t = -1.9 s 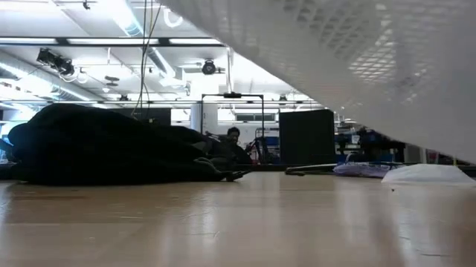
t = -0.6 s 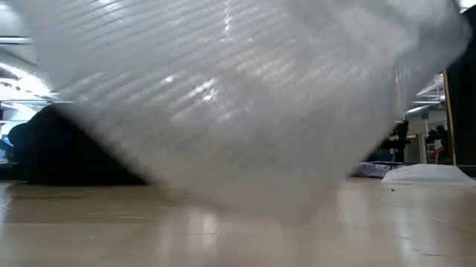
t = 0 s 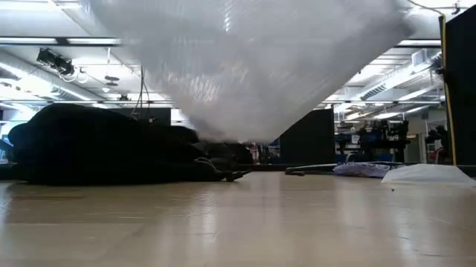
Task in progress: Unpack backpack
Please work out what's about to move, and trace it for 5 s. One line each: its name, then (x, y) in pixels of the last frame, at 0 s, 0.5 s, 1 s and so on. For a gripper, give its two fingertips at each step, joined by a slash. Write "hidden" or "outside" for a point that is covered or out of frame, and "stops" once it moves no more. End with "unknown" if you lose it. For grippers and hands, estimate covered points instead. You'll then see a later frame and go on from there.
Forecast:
white mesh zipper pouch: (245, 33) (149, 76) (167, 109) (165, 124) (173, 114) (187, 110) (203, 109) (217, 111) (223, 126) stops
black handheld device with round head: hidden hidden hidden (232, 1) (210, 29) (224, 60) (248, 91) (272, 122) (293, 153) (302, 157) (306, 159)
robot's left gripper: outside outside outside (101, 2)/(101, 2) (105, 5)/(105, 5) (108, 7)/(108, 7) (111, 10)/(111, 10) (113, 9)/(110, 5) (67, 1)/outside (4, 152)/outside (10, 172)/outside
robot's right gripper: outside outside outside outside (188, 21)/(189, 26) (194, 49)/(195, 54) outside/(201, 6) outside/(201, 1) (209, 3)/(209, 14) (244, 60)/(244, 66) (294, 171)/(294, 172)

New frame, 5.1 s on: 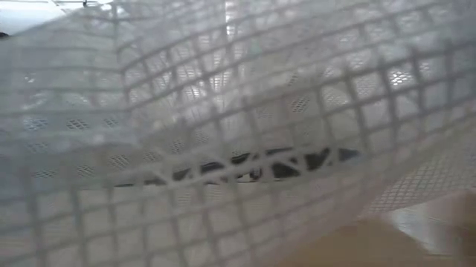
white mesh zipper pouch: (223, 128) (223, 128) (223, 128) (223, 128) (226, 126) (216, 126) (203, 126) (208, 120) (216, 119) (221, 127) (223, 154)
robot's left gripper: (10, 172)/outside (11, 171)/outside (11, 171)/outside (12, 171)/outside (12, 171)/outside (10, 171)/outside (37, 61)/outside outside outside outside outside
robot's right gripper: (292, 177)/(293, 177) (281, 139)/(282, 144) (282, 102)/(276, 125) (297, 124)/(291, 151) (308, 138)/(299, 169) (291, 170)/(291, 171) (261, 107)/(261, 107) (255, 30)/(255, 30) (232, 89)/(225, 103) (266, 188)/(246, 202) (276, 220)/(265, 216)

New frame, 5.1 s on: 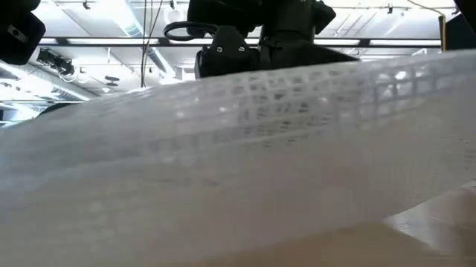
white mesh zipper pouch: (223, 159) (193, 163) (182, 145) (190, 136) (190, 128) (190, 128) (188, 127) (186, 120) (186, 118) stops
robot's left gripper: outside outside (50, 6)/outside (70, 10)/outside (78, 84)/(68, 65) (88, 101)/(83, 82) (87, 69)/(77, 44) outside (94, 60)/(74, 28) (107, 82)/(96, 55) (114, 79)/(104, 52)
robot's right gripper: (274, 219)/(270, 218) (247, 154)/(247, 154) (245, 103)/(245, 103) (255, 87)/(255, 87) (256, 78)/(256, 78) (255, 77)/(255, 77) (254, 76)/(254, 76) (255, 66)/(255, 66) (259, 63)/(259, 63) stops

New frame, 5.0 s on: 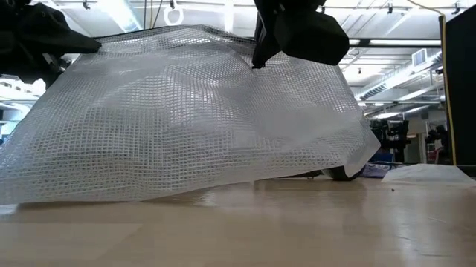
white mesh zipper pouch: (184, 115) (182, 113) (182, 102) (182, 85) (172, 87) (163, 77) (167, 89) (170, 93) (159, 88) (155, 87) (159, 81)
robot's left gripper: (114, 79)/(104, 52) (122, 47)/(120, 42) (127, 47)/(127, 47) (146, 3)/(146, 3) outside outside outside outside (50, 3)/outside (65, 39)/(46, 19) (97, 45)/(96, 44)
robot's right gripper: (256, 62)/(256, 62) (253, 60)/(253, 60) (250, 52)/(250, 52) (243, 6)/(243, 6) (245, 24)/(245, 24) (241, 4)/(241, 4) (244, 35)/(244, 35) (246, 33)/(246, 33) (244, 29)/(244, 29) (240, 28)/(240, 28) (234, 28)/(234, 28)

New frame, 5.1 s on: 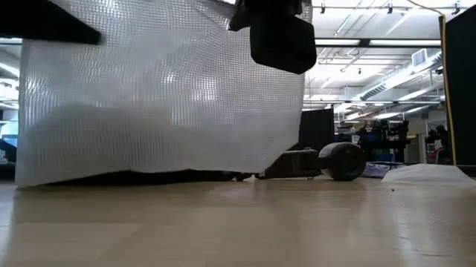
white mesh zipper pouch: (160, 80) (156, 88) (159, 87) (162, 86) (162, 88) (123, 100) (119, 100) (130, 90) (126, 94) stops
black handheld device with round head: (312, 162) (312, 162) (312, 162) (312, 162) (312, 162) (312, 162) (312, 162) (312, 162) (312, 162) (314, 162) (322, 162)
robot's left gripper: (104, 40)/(104, 40) (110, 32)/(110, 32) (107, 36)/(107, 36) (107, 37)/(107, 37) (97, 49)/(97, 49) (63, 55)/(63, 55) (46, 61)/(46, 61) (55, 48)/(55, 48) (46, 54)/(46, 54) stops
robot's right gripper: (234, 25)/(234, 25) (223, 38)/(223, 36) outside outside (327, 63)/(322, 59) (326, 127)/(322, 113) (308, 77)/(308, 72) (282, 59)/(283, 67) (299, 118)/(297, 122) (302, 143)/(302, 147) (320, 178)/(320, 175)

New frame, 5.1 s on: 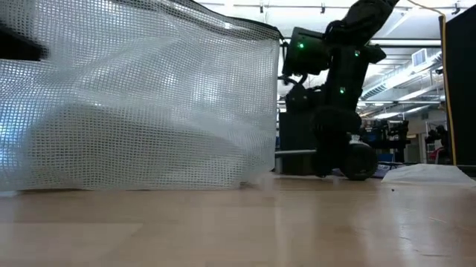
white mesh zipper pouch: (126, 92) (126, 92) (130, 91) (138, 89) (135, 89) (138, 89) (145, 87) (152, 86) (159, 86) (160, 89) (156, 90)
black handheld device with round head: (324, 162) (305, 119) hidden hidden hidden hidden hidden hidden (154, 21) (172, 85) (178, 145)
robot's left gripper: (47, 54)/(47, 54) (47, 53)/(47, 53) (56, 54)/(56, 54) (67, 47)/(67, 47) (67, 47)/(67, 47) (67, 46)/(67, 46) (74, 45)/(74, 45) (76, 31)/(76, 31) (76, 28)/(76, 28) stops
robot's right gripper: (318, 176)/(318, 174) (302, 125)/(304, 124) outside outside outside outside outside outside (121, 6)/(124, 10) (167, 75)/(168, 76) (147, 33)/(155, 41)

